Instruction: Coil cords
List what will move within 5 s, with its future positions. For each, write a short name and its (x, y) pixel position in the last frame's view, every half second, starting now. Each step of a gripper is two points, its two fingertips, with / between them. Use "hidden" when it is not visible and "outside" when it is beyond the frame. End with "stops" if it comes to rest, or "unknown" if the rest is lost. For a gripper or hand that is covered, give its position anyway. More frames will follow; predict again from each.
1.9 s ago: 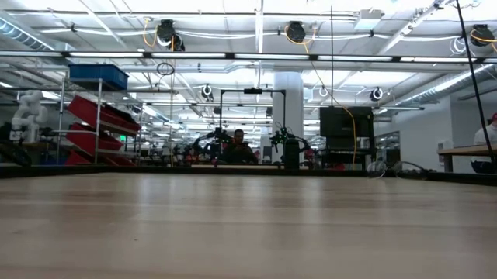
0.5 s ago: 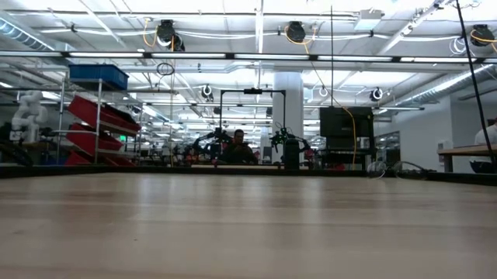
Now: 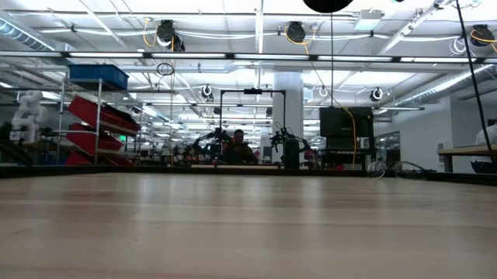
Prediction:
black cord: hidden (345, 7) (342, 6) (291, 93) (312, 108) (316, 111) (318, 113) (316, 114) (307, 118) (294, 123) (282, 128)
left gripper: outside outside outside outside outside outside (349, 42)/(384, 24) (354, 51)/(388, 38) (357, 47)/(384, 37) (356, 36)/(372, 30) (355, 26)/(360, 22)

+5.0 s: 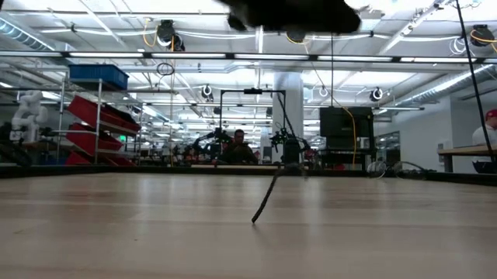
black cord: (282, 128) (241, 50) hidden hidden hidden hidden hidden hidden (279, 141) (283, 135) (300, 129)

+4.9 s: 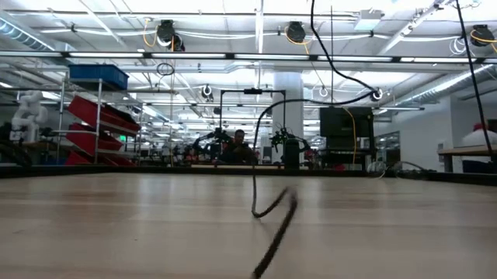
black cord: (299, 128) (304, 136) (303, 136) (299, 141) (285, 130) (303, 120) (280, 123) (270, 124) (276, 124) stops
black cord spool: hidden hidden hidden hidden hidden (310, 1) (291, 25) (290, 17) stops
left gripper: outside outside outside outside (276, 20)/(281, 17) (255, 57)/(260, 56) (261, 64)/(269, 62) (278, 47)/(304, 33) (274, 68)/(284, 59) (279, 81)/(289, 72) (282, 92)/(290, 85)
right gripper: outside outside outside outside outside outside (294, 30)/(297, 23) (296, 18)/(299, 9) stops

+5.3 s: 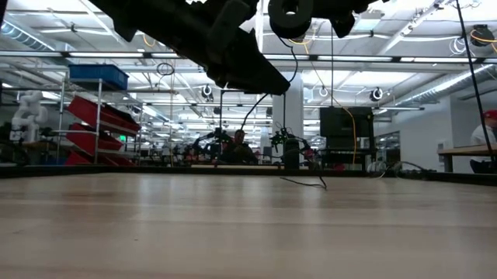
black cord: (277, 124) (253, 115) (230, 106) (206, 97) (205, 98) (204, 100) (208, 104) (229, 120) (265, 123) (280, 124) (280, 125)
black cord spool: (290, 14) (290, 16) (290, 19) (290, 21) (276, 18) (263, 14) (255, 10) (268, 0) hidden hidden hidden
left gripper: (282, 91)/(290, 85) outside outside outside outside outside outside outside (225, 35)/(231, 29) outside outside
right gripper: (297, 15)/(300, 7) (296, 17)/(299, 9) (296, 19)/(299, 11) (296, 21)/(299, 12) (283, 18)/(285, 9) (270, 15)/(270, 6) (260, 12)/(259, 4) outside outside outside outside

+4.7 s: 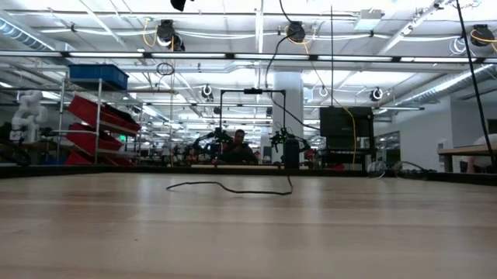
black cord: (280, 124) (280, 126) (280, 128) (279, 128) (278, 129) (277, 129) (276, 129) (274, 129) (262, 128) (231, 122) (205, 114)
left gripper: outside outside (273, 19)/(285, 4) (279, 30)/(291, 14) (286, 41)/(297, 25) (292, 51)/(304, 35) (295, 55)/(303, 44) (298, 60)/(301, 54) (285, 50)/(288, 45) (242, 13)/(246, 9) outside

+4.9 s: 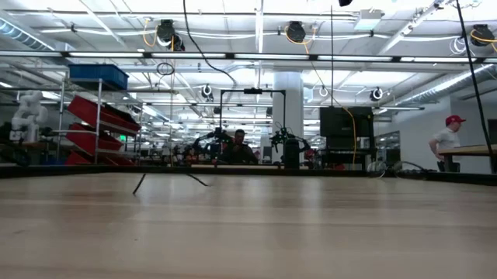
black cord: (199, 112) (228, 118) (256, 124) (283, 147) (273, 155) (256, 142) (222, 135) (254, 152) (265, 154) stops
left gripper: outside outside outside outside (342, 52)/(347, 45) (266, 116)/(271, 112) (231, 100)/(236, 98) outside outside outside outside

